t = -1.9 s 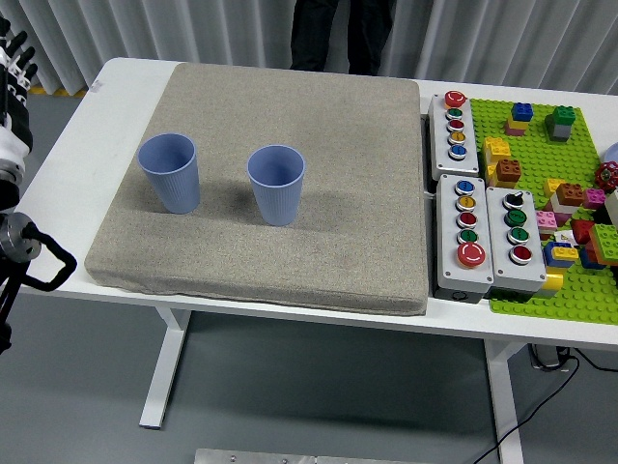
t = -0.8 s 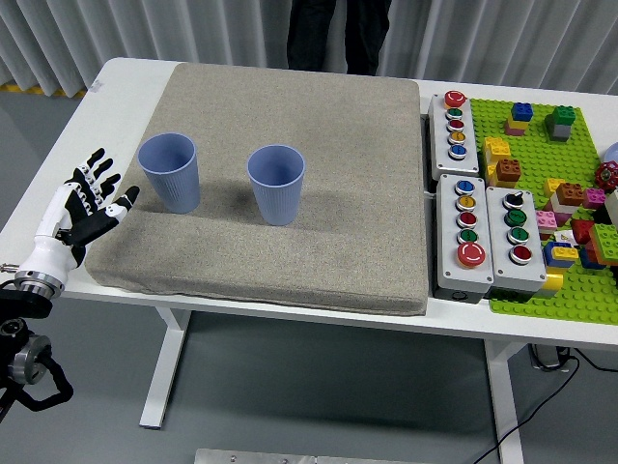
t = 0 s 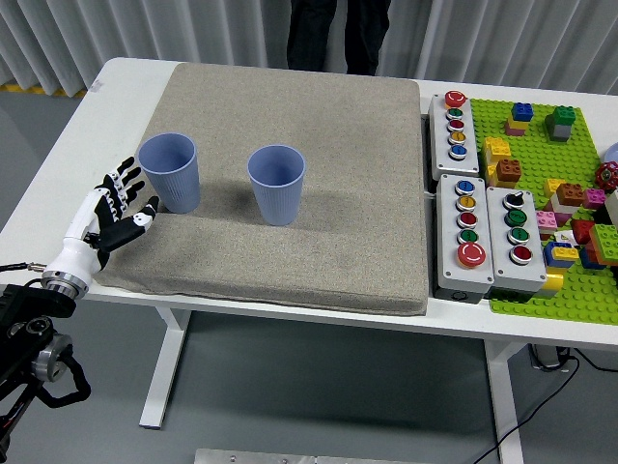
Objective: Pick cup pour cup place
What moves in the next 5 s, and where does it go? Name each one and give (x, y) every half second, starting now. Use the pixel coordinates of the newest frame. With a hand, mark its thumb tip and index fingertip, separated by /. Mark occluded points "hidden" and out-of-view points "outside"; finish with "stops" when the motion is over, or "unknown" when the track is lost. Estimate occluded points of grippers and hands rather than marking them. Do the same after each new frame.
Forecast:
blue ribbed cup: (171, 172) (171, 172) (171, 172) (172, 171) (172, 171) (172, 171) (173, 170) (172, 170) (167, 165) (167, 161) (166, 147)
white and black robot hand: (156, 198)/(132, 159) (175, 203)/(138, 161) (177, 192)/(140, 160) (182, 189)/(142, 156) (192, 183)/(146, 154) (203, 179)/(153, 156) (206, 178)/(158, 158) (205, 180)/(158, 159) (196, 175)/(147, 151) (195, 170)/(144, 146) (193, 162)/(138, 128)

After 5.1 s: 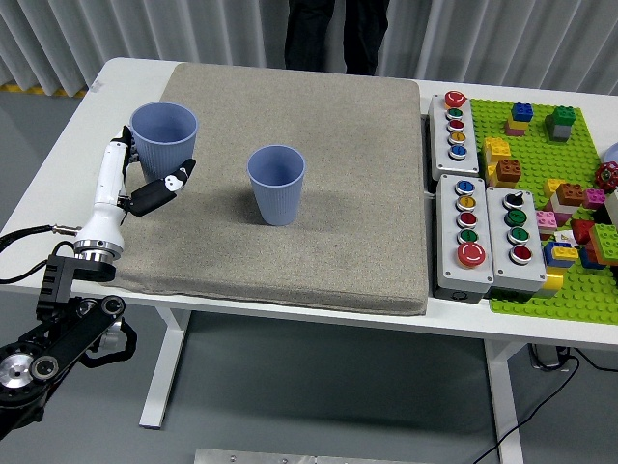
blue ribbed cup: (165, 143) (186, 130) (216, 131) (231, 133) (233, 141) (231, 137) (229, 135) stops
white and black robot hand: (192, 160)/(136, 124) (209, 161)/(165, 99) (232, 167)/(214, 97) (238, 166)/(241, 99) (235, 169)/(245, 106) (233, 165)/(242, 102) (231, 163)/(242, 100) (236, 159)/(248, 96) stops

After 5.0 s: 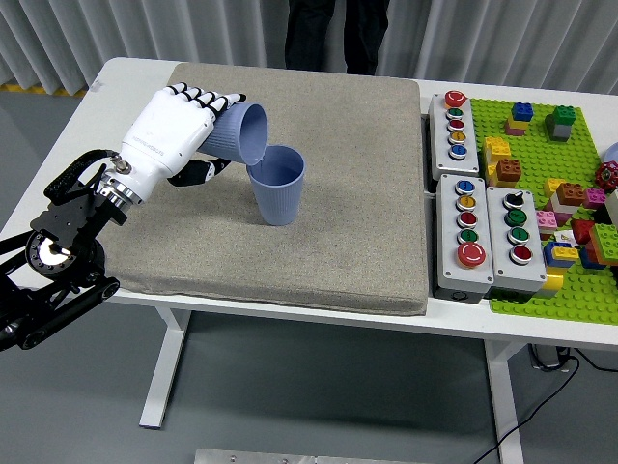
blue ribbed cup: (231, 131) (238, 130) (238, 130) (239, 130) (238, 133) (231, 121) (234, 121) (231, 121) (206, 101) (191, 125) (178, 159)
white and black robot hand: (233, 158)/(245, 97) (236, 155)/(253, 94) (236, 156)/(255, 96) (236, 155)/(257, 97) (235, 157)/(256, 99) (231, 148)/(246, 85) (233, 148)/(248, 85) (232, 148)/(244, 85) (223, 132)/(202, 65) (217, 144)/(165, 101) (206, 168)/(153, 143)

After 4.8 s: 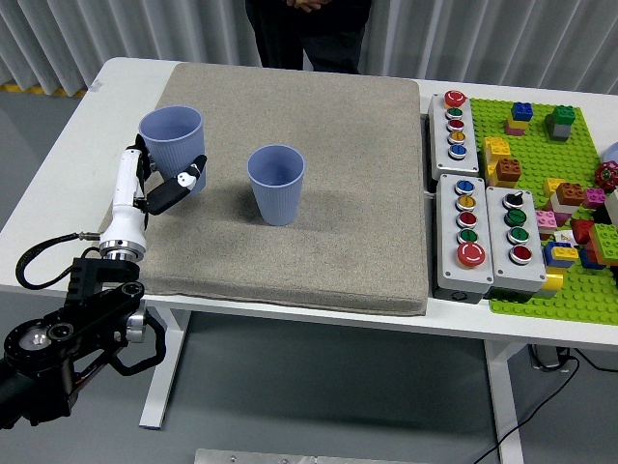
blue ribbed cup: (175, 148) (182, 177) (177, 187) (178, 183) (180, 186) (184, 191) (184, 195) stops
white and black robot hand: (204, 157)/(150, 132) (209, 184)/(159, 160) (205, 194)/(156, 171) (206, 191)/(156, 169) (208, 194)/(158, 171) (212, 198)/(159, 171) (212, 205)/(159, 173) (203, 212)/(153, 172) (174, 223)/(121, 168) (122, 115)/(65, 67) (69, 18)/(17, 8)

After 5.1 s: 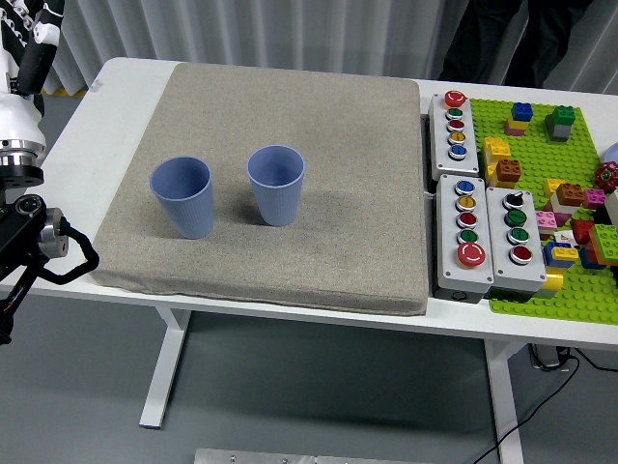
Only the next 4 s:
white and black robot hand: (58, 0)/(8, 0) (19, 0)/(8, 0) (7, 1)/(37, 0) (3, 3)/(30, 0) (0, 7)/(30, 0) (0, 7)/(37, 1) (0, 2)/(41, 3) stops

